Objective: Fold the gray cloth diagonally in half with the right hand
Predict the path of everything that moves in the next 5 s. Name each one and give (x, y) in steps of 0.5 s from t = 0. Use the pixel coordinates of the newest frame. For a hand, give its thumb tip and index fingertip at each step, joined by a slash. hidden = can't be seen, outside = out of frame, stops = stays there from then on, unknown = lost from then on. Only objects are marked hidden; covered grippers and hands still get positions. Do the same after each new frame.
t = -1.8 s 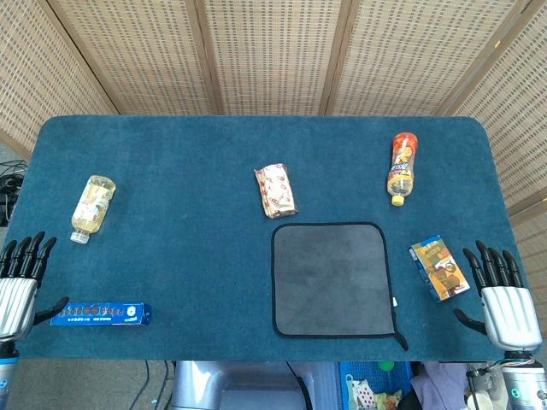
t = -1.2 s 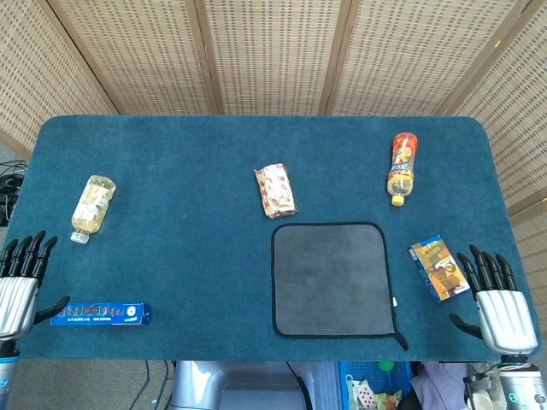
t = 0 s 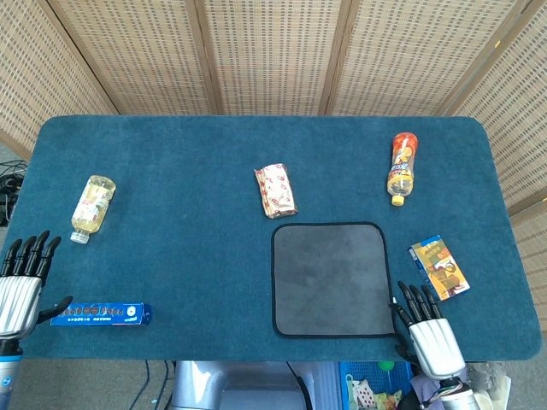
right robot hand: (397, 347)/(391, 304) (389, 344)/(381, 304) (391, 342)/(383, 302) (389, 343)/(382, 304) (387, 341)/(381, 304) (386, 338)/(381, 304) (390, 331)/(382, 303) (391, 327)/(386, 309) (393, 324)/(389, 310) (392, 318)/(389, 308) (382, 302)/(380, 292)

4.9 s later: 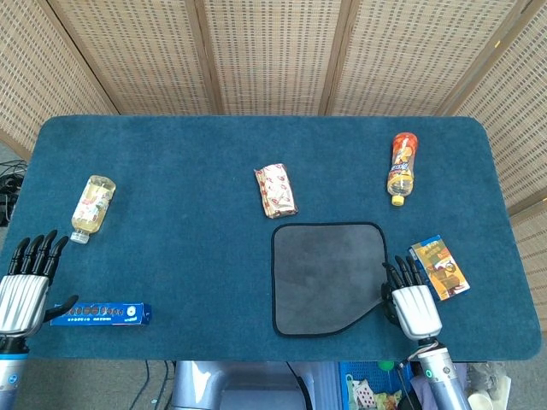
gray cloth with green underside: (328, 277) (325, 274) (324, 267) (323, 263) (321, 264) (319, 266) (317, 266) (315, 265) (312, 264) stops
right robot hand: (385, 305)/(382, 296) (370, 285)/(369, 276) (365, 262)/(364, 254) (362, 251)/(362, 242) (350, 249)/(350, 240) (336, 247)/(335, 238) (323, 246)/(321, 237) (311, 245)/(309, 236) (299, 243)/(297, 234) (296, 238)/(293, 229) (296, 235)/(293, 225)

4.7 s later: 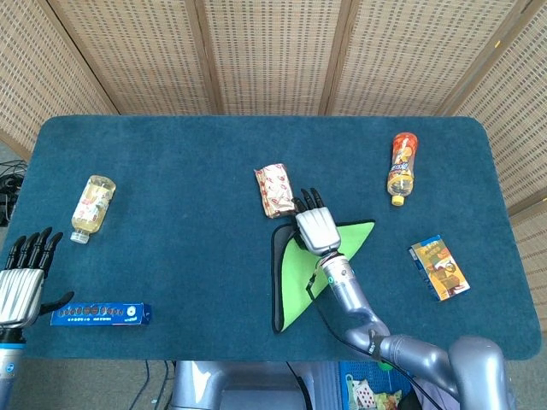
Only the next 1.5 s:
right robot hand: (295, 236)/(292, 227) (297, 234)/(294, 224) (298, 237)/(294, 214) (304, 239)/(297, 211)

